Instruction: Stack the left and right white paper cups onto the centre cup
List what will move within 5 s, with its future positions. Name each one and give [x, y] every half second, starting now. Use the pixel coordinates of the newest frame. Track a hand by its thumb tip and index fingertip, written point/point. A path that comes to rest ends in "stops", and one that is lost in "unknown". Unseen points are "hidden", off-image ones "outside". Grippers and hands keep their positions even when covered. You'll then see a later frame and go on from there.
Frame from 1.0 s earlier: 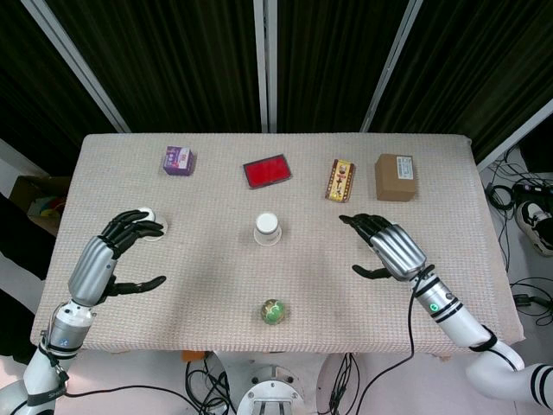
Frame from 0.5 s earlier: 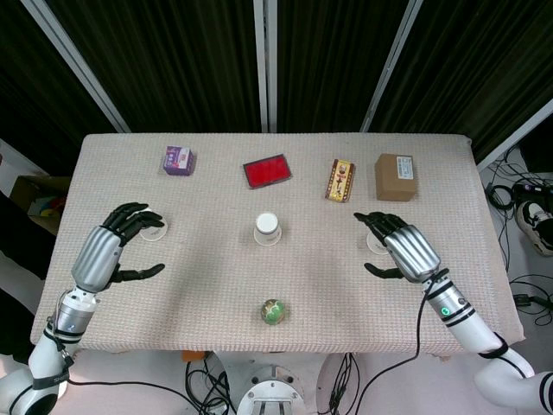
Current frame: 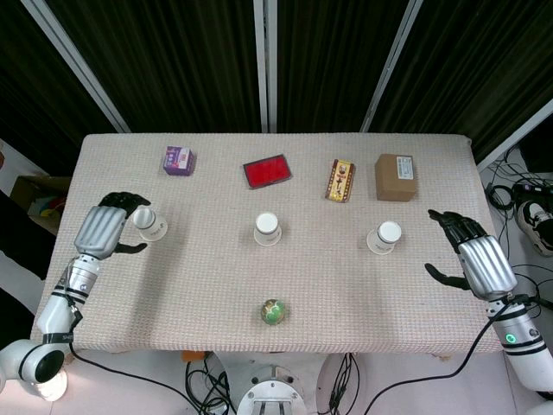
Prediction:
white paper cup: [150, 225] [150, 225] [154, 223] [214, 219] [264, 215] [264, 212] [264, 216] [265, 224] stops
white paper cup: [384, 238] [384, 238] [384, 238] [384, 238] [384, 238] [384, 238] [384, 238] [384, 238] [384, 238] [380, 235] [363, 223]
left robot hand: [147, 245]/[150, 203] [143, 232]/[149, 200] [148, 228]/[153, 203] [203, 225]/[213, 201] [254, 221]/[268, 197] [255, 216]/[269, 191] [256, 220]/[270, 196] [254, 228]/[267, 200] [234, 237]/[242, 190] [186, 254]/[190, 207] [173, 261]/[174, 213]
right robot hand: [425, 265]/[429, 212] [430, 269]/[435, 218] [433, 270]/[440, 221] [437, 269]/[446, 221] [444, 273]/[454, 226] [447, 275]/[458, 230] [447, 276]/[457, 232] [447, 277]/[455, 232] [432, 271]/[429, 223] [398, 248]/[389, 209] [373, 233]/[364, 203]

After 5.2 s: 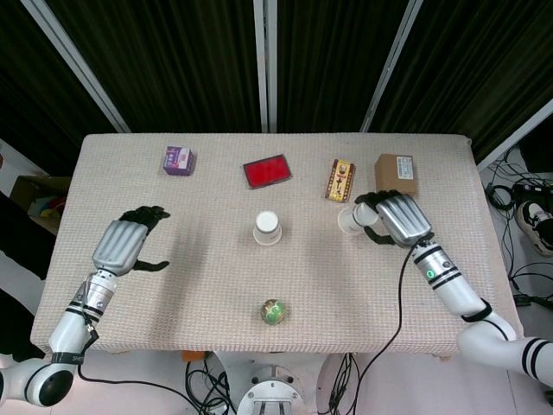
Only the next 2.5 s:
white paper cup: [357, 219] [292, 216] [273, 219] [267, 222] stops
left robot hand: [168, 263]/[169, 215] [162, 269]/[162, 221] [157, 271]/[156, 223] [154, 273]/[152, 225] [145, 274]/[143, 226] [87, 276]/[85, 229]
right robot hand: [365, 227]/[355, 201] [301, 223]/[287, 198] [281, 225]/[266, 201] [273, 230]/[258, 206] [295, 230]/[274, 194] [414, 247]/[410, 202]

